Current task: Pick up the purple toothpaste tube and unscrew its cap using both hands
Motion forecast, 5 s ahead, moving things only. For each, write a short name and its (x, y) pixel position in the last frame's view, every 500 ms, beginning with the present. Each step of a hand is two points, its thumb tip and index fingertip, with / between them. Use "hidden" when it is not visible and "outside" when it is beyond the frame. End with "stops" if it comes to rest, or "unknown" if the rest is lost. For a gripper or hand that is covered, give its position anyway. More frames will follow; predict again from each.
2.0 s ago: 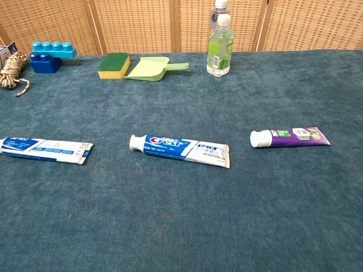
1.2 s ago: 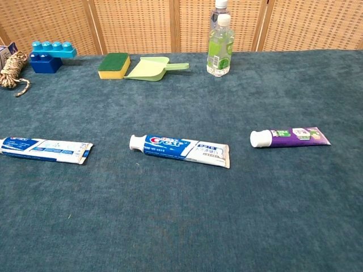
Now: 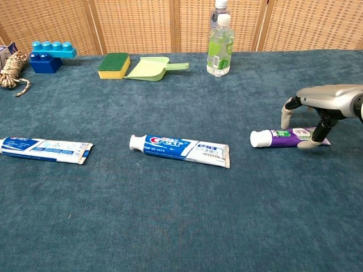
purple toothpaste tube: (289, 138) (291, 138) (290, 133) (293, 128) (290, 120) (298, 104) (307, 89) (308, 80) (297, 78) (283, 84) (270, 89)
left robot hand: outside outside outside outside outside outside (49, 71)/(88, 23) (113, 75)/(151, 33) (162, 81)/(201, 40) (181, 82)/(217, 47) (179, 87)/(213, 55)
right robot hand: (299, 145)/(284, 126) (301, 146)/(289, 128) (291, 139)/(285, 122) (290, 132)/(287, 117) (288, 123)/(287, 107) (298, 104)/(296, 91) (313, 89)/(305, 75) (319, 79)/(306, 63) (308, 75)/(292, 61) (295, 79)/(278, 66) (278, 83)/(265, 73)

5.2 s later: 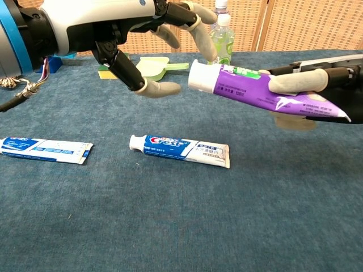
purple toothpaste tube: (265, 91) (260, 89) (256, 83) (258, 84) (259, 81) (261, 76) (261, 74) (262, 74) (269, 55) (275, 46) (267, 63)
left robot hand: (179, 88)/(212, 58) (181, 86)/(215, 56) (185, 88)/(222, 59) (187, 84)/(214, 57) (187, 82)/(206, 53) (185, 78)/(204, 49) (184, 77)/(204, 48) (179, 82)/(200, 62) (165, 91)/(175, 81) (146, 83)/(154, 71) (154, 56)/(187, 22)
right robot hand: (272, 85)/(260, 75) (266, 84)/(254, 74) (264, 79)/(252, 70) (265, 79)/(254, 71) (266, 75)/(257, 70) (268, 70)/(260, 66) (267, 69)/(261, 65) (269, 66)/(262, 66) (277, 43)/(267, 57) (283, 35)/(271, 52) (273, 50)/(264, 63)

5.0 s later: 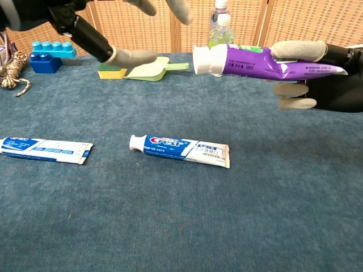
purple toothpaste tube: (267, 63) (264, 59) (268, 51) (271, 44) (270, 52) (273, 85) (273, 98) (258, 115) (248, 124) stops
left robot hand: (154, 56)/(187, 22) (166, 71)/(199, 37) (165, 82)/(199, 50) (161, 78)/(194, 45) (131, 52)/(162, 20) (35, 14)/(60, 0) outside outside outside outside outside
right robot hand: (273, 50)/(264, 63) (270, 46)/(262, 60) (274, 37)/(264, 53) (277, 31)/(266, 48) (275, 41)/(268, 52) (274, 73)/(277, 68) (279, 91)/(275, 79) (294, 78)/(287, 58) (326, 74)/(318, 39) outside outside

